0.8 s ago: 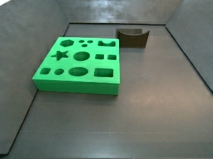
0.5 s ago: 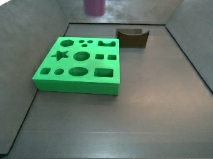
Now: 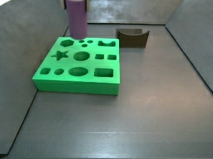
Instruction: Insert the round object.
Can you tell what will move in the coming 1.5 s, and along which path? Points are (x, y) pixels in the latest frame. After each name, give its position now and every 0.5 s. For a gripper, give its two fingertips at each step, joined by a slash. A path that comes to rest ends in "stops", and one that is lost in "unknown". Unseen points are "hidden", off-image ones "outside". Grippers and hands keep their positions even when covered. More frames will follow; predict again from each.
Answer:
purple cylinder: (77, 18) (82, 33) (83, 40) (82, 42)
robot gripper: (65, 9)/(88, 11) (71, 27)/(92, 28) (73, 35)/(93, 38) (71, 38)/(92, 41)

